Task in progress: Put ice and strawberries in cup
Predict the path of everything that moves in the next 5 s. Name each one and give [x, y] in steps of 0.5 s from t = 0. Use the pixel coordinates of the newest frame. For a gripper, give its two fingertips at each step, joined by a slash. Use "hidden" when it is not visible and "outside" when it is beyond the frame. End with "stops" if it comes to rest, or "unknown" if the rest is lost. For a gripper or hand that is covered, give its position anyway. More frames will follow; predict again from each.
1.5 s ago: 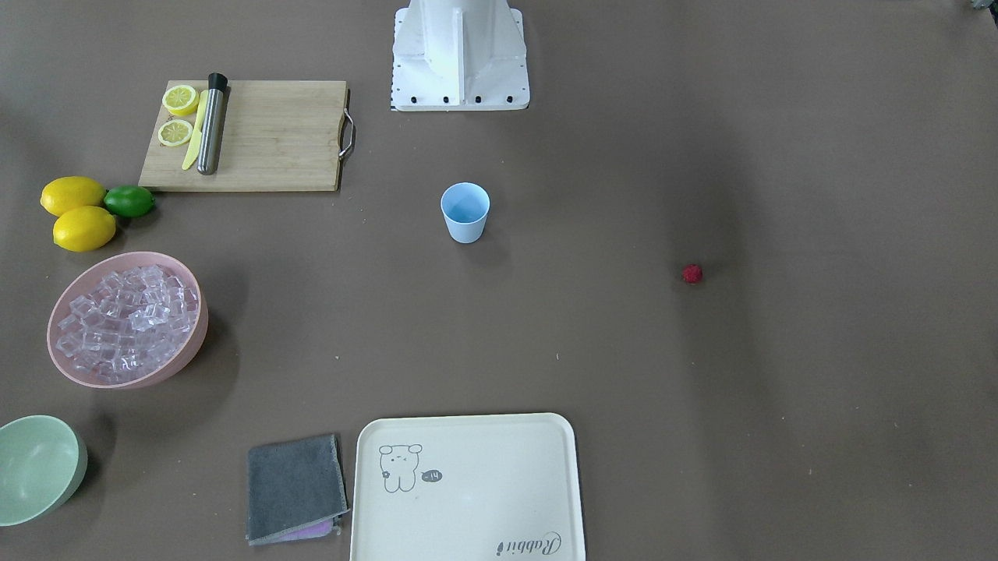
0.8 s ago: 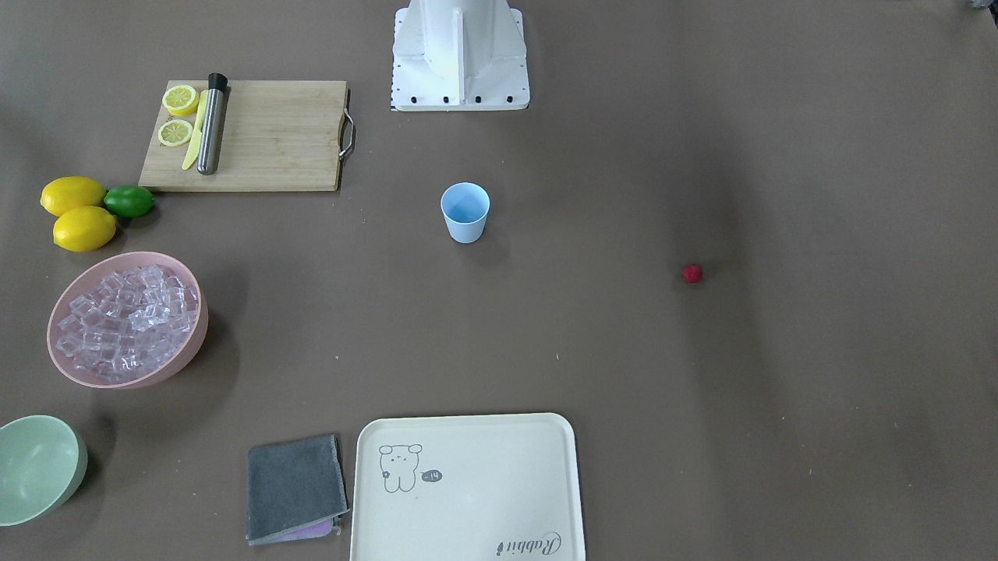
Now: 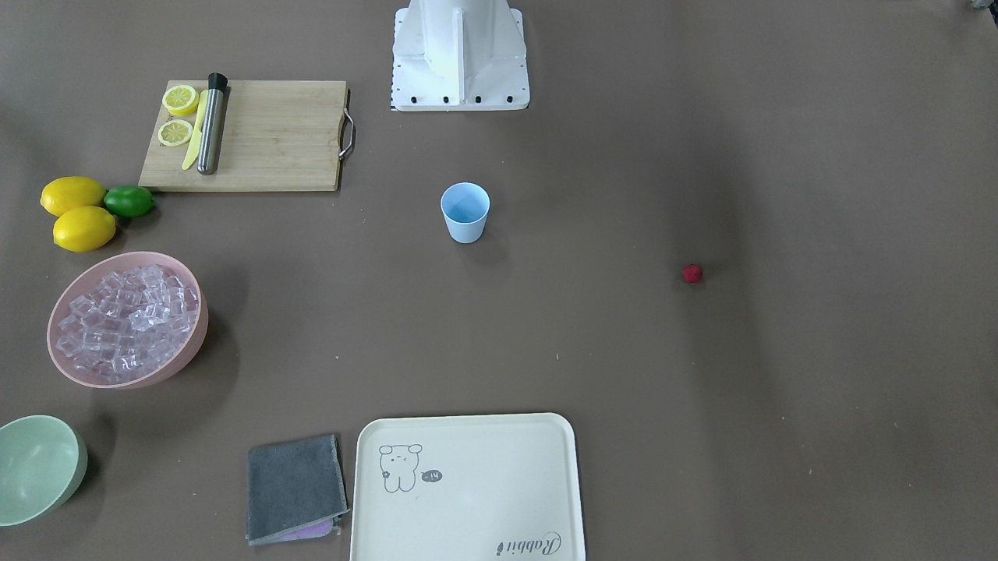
robot's right gripper: outside outside outside outside outside outside outside outside [73, 276]/[4, 284] [158, 269]/[104, 277] [176, 275]/[133, 284]

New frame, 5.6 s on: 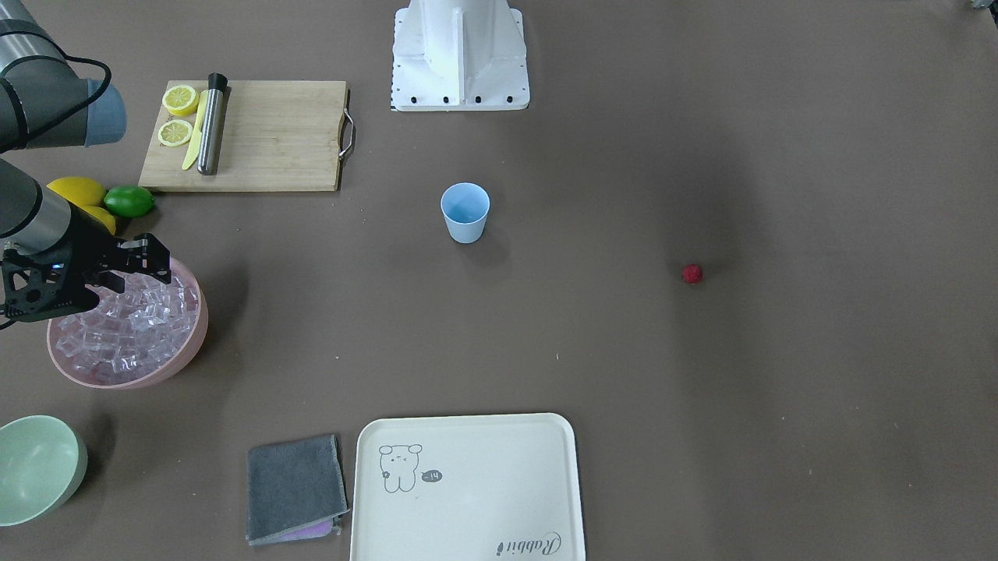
clear ice cube: [153, 279] [153, 279] [153, 279] [150, 285] [148, 281] [238, 266] [353, 241] [406, 215] [459, 188] hidden hidden
robot's right gripper: [169, 278]/[126, 287] [171, 278]/[128, 286] [170, 278]/[131, 285] [160, 282]/[145, 284] [150, 278]/[136, 281] [224, 271]/[209, 276] [418, 230]/[403, 234] [466, 197]/[454, 200] [471, 185]/[457, 189] [486, 177]/[437, 189] [404, 210]/[344, 225]

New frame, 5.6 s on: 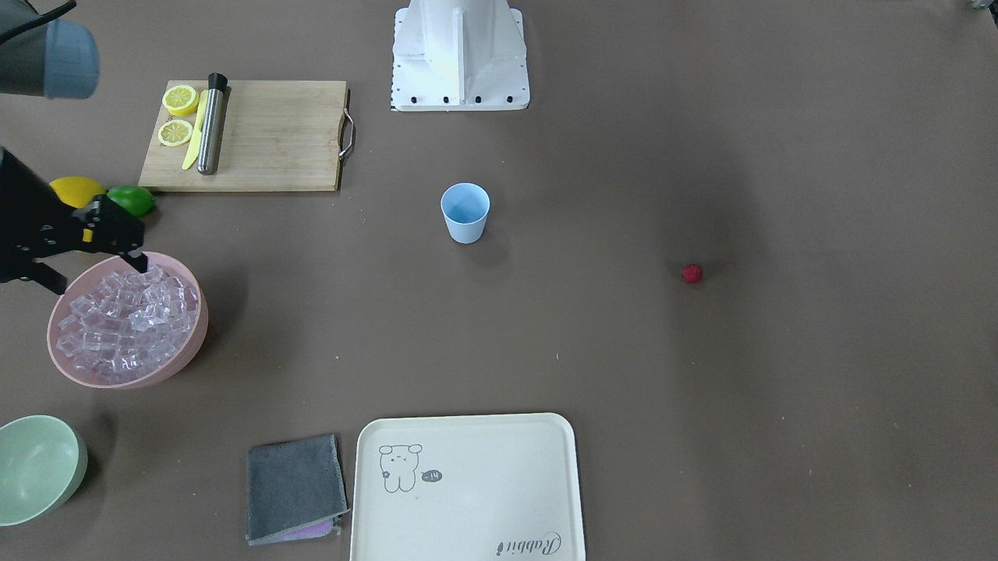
robot's right gripper: [148, 267]/[73, 287] [84, 277]/[13, 294] [125, 303]/[82, 316] [161, 308]/[118, 322] [169, 308]/[126, 323] [169, 307]/[112, 325] [173, 307]/[120, 323] [176, 305]/[125, 320] [176, 306]/[127, 320] [170, 310]/[141, 319] [156, 310]/[127, 318]

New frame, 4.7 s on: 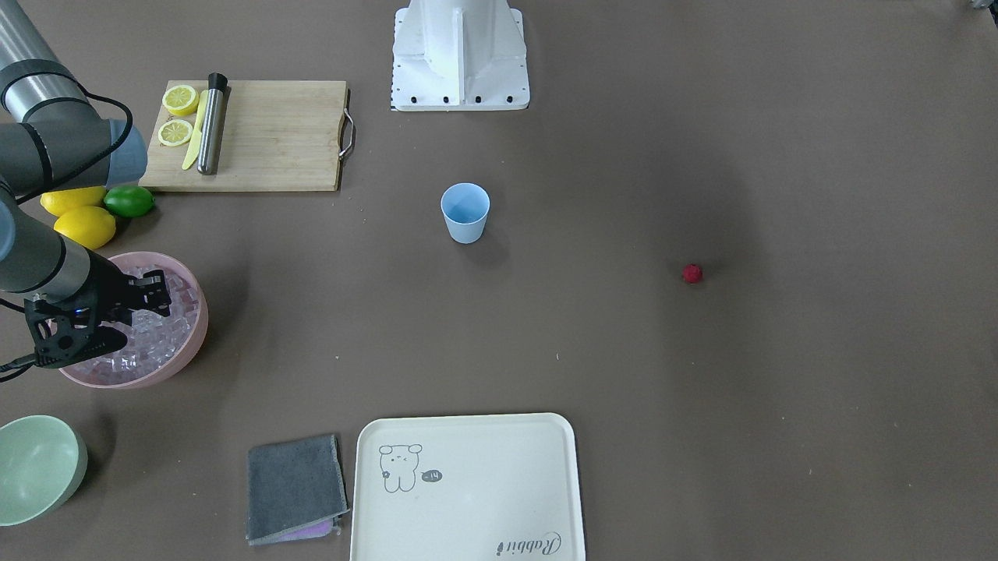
clear ice cube: [150, 319] [171, 292] [240, 256] [405, 202] [460, 191] [461, 203] [462, 212] stops
robot's left gripper: outside outside outside outside outside outside outside outside [967, 381]/[893, 374] [782, 332]/[723, 326] [719, 282]/[665, 277]
robot's right gripper: [166, 311]/[138, 320] [155, 298]/[125, 307] [271, 248]/[240, 258] [457, 194]/[429, 200] [484, 187]/[459, 190] [479, 196]/[453, 199] [484, 189]/[436, 193] [479, 170]/[419, 176] [401, 195]/[334, 202] [253, 245]/[181, 253] [214, 263]/[140, 270]

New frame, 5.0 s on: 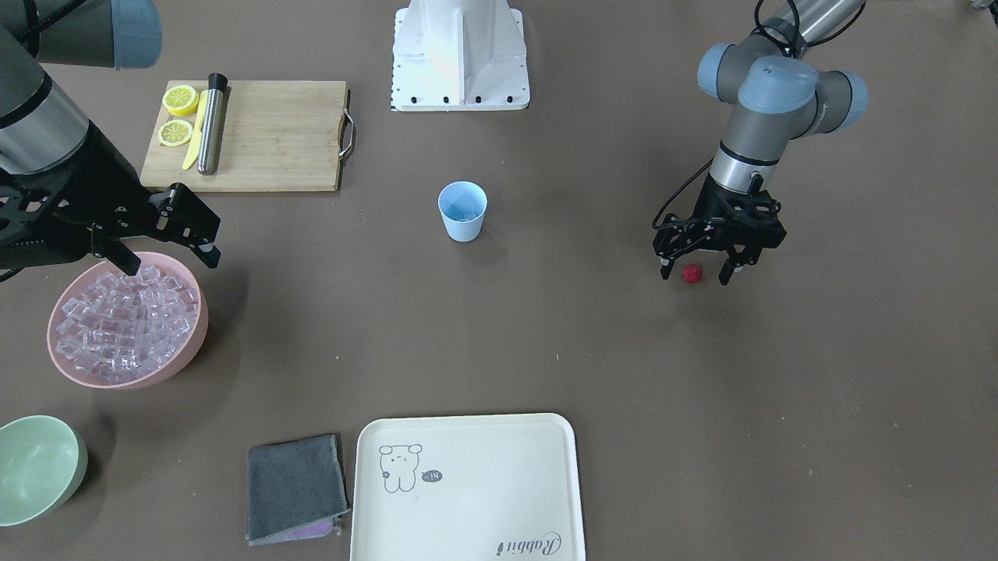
red strawberry: [692, 273] [691, 274] [689, 275] [687, 276] [684, 277] [621, 266] [531, 235] [470, 188] [457, 191] [457, 209] [457, 212]
robot's left gripper: [719, 282]/[665, 277] [720, 274]/[669, 269] [704, 271]/[666, 267] [696, 275]/[679, 274] [697, 275]/[682, 272] [642, 277]/[626, 275] [508, 215]/[492, 213] [466, 177]/[450, 175] [468, 178]/[453, 176] [500, 188]/[448, 184] [576, 244]/[517, 229]
robot's right gripper: [214, 263]/[140, 270] [213, 264]/[139, 271] [213, 263]/[139, 270] [215, 263]/[141, 270] [217, 262]/[143, 269] [218, 262]/[144, 270] [216, 266]/[143, 273] [212, 269]/[139, 275] [211, 269]/[138, 275] [212, 269]/[139, 275] [185, 275]/[109, 283]

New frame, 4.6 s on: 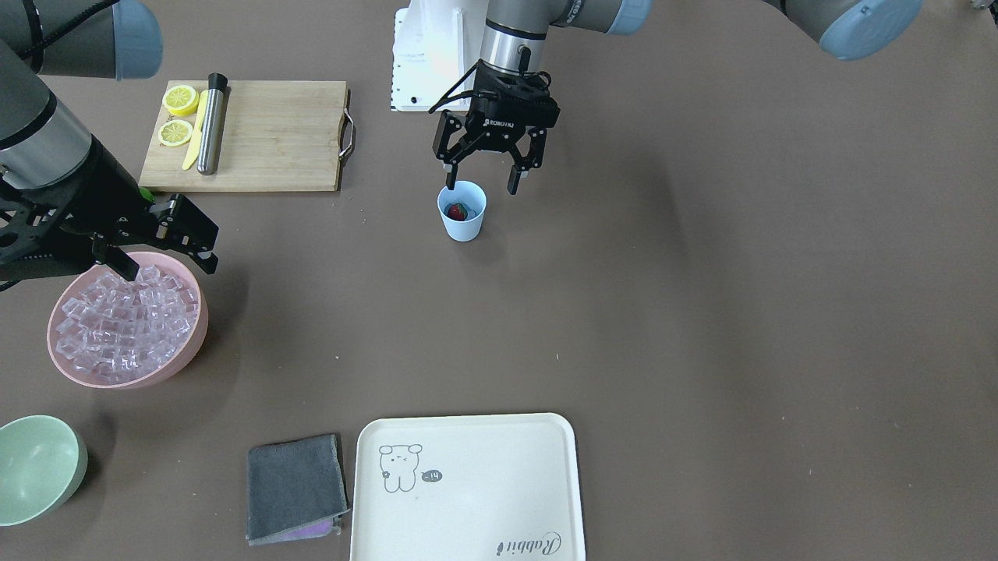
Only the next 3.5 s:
robot's left gripper: [508, 193]/[453, 189] [599, 257]/[538, 241] [868, 333]/[796, 319] outside outside stops
robot's right gripper: [212, 269]/[139, 275] [167, 279]/[90, 288] outside outside outside outside stops

